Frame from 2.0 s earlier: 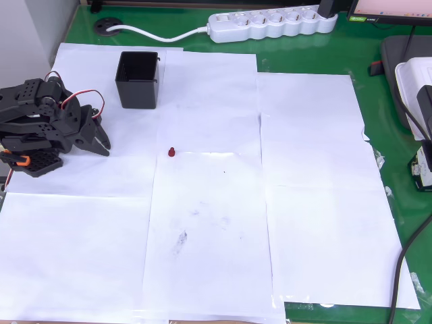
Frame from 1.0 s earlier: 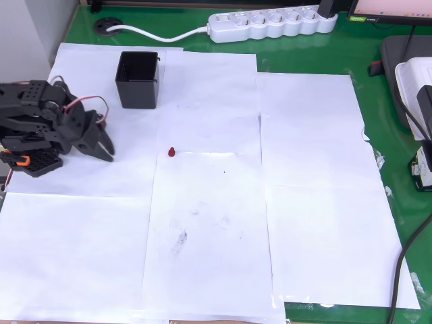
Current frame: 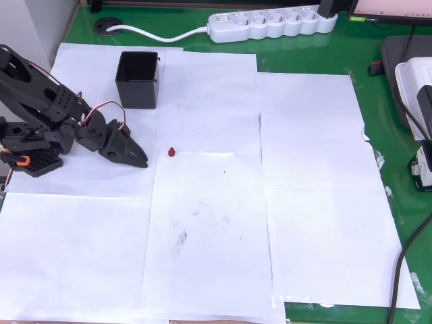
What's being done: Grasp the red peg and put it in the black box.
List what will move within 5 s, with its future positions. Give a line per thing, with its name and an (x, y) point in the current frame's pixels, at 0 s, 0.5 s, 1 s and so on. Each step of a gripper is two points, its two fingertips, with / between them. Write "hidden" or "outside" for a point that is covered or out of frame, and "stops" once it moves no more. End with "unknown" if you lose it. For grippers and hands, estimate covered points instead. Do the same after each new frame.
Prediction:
black robot gripper: (147, 166)/(147, 161) (150, 163)/(150, 155) (153, 160)/(153, 149) (155, 158)/(155, 145) (157, 159)/(158, 144) (157, 161)/(156, 136) (157, 161)/(154, 132) (161, 159)/(157, 130) (166, 159)/(163, 135) (171, 159)/(170, 140) (173, 159)/(173, 146)

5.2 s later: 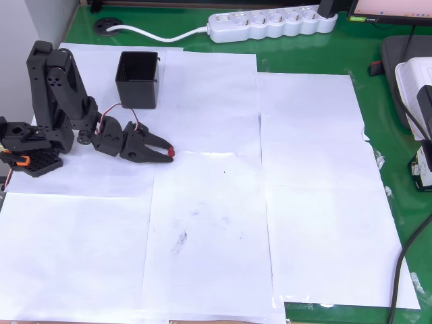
small red peg: (171, 152) (171, 153) (171, 153) (172, 154) (179, 139) (175, 110) (160, 81) (145, 52) (137, 62) (133, 75) hidden
black robot gripper: (173, 160)/(173, 148) (175, 161)/(175, 149) (176, 160)/(176, 149) (176, 160)/(175, 153) (183, 144)/(182, 138) (180, 116)/(178, 109) (165, 87)/(163, 81) (151, 58)/(147, 54) (142, 62)/(137, 56) (138, 67)/(132, 60) (136, 68)/(130, 61)

